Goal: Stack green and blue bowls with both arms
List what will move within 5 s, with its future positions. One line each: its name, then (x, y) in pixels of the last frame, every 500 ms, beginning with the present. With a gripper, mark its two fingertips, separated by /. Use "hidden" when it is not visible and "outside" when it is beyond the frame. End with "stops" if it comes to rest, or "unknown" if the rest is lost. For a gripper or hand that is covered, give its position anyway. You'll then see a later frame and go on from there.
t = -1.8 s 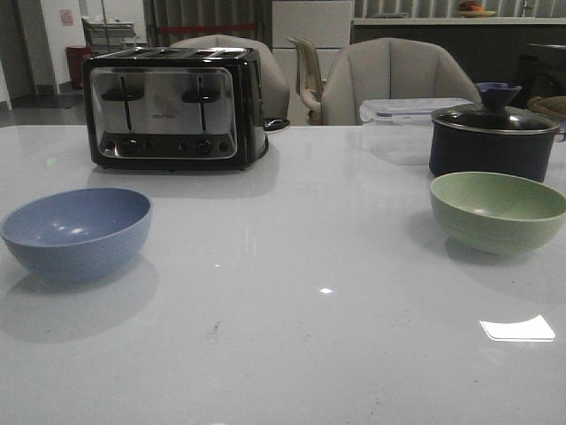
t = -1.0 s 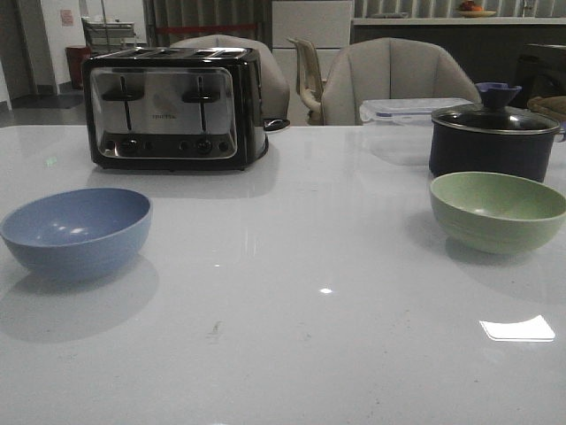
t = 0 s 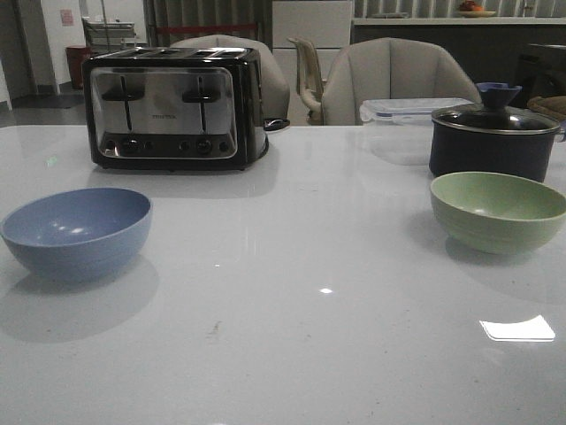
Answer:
green bowl: (499, 212) (499, 212) (499, 212) (499, 212) (486, 202) (453, 175) (393, 168) (290, 237) (264, 275) stops
robot's right gripper: outside outside outside outside (532, 218)/outside (547, 222)/outside (426, 161)/(445, 162) (308, 270)/(327, 267) (307, 197)/(346, 191) (475, 41)/(523, 33) outside

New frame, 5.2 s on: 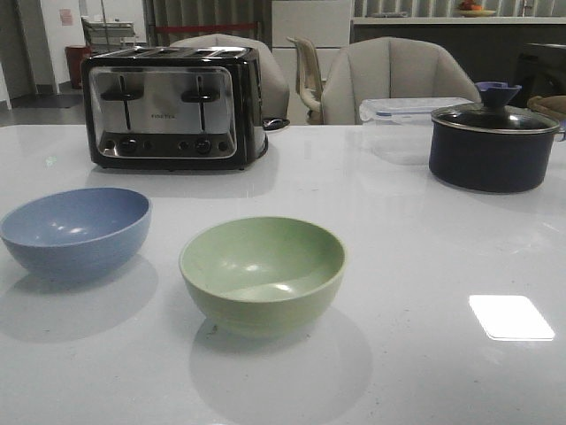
blue bowl: (76, 234) (76, 234) (76, 234) (76, 234) (87, 230) (123, 146) (228, 127) (285, 174) (271, 212) (262, 236) (262, 236)
robot's left gripper: outside outside outside/(18, 189) (19, 253)/(64, 253) (30, 248)/(45, 249) (22, 148)/(37, 148) (205, 116)/(218, 115) (231, 223)/(243, 225) (195, 232)/(236, 238) (160, 154)/(217, 155) outside/(19, 47)

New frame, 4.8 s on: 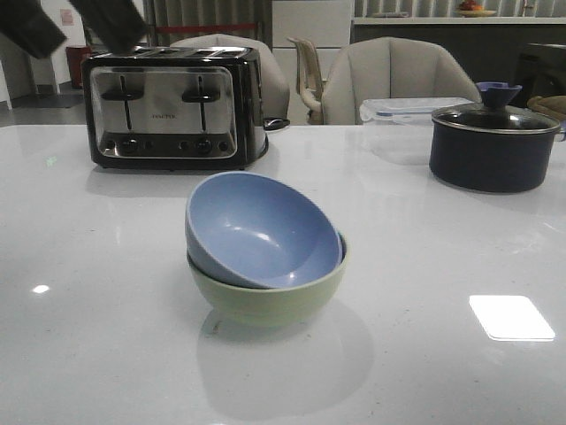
robot's left gripper: (55, 67)/(118, 66) outside outside outside outside outside outside outside stops

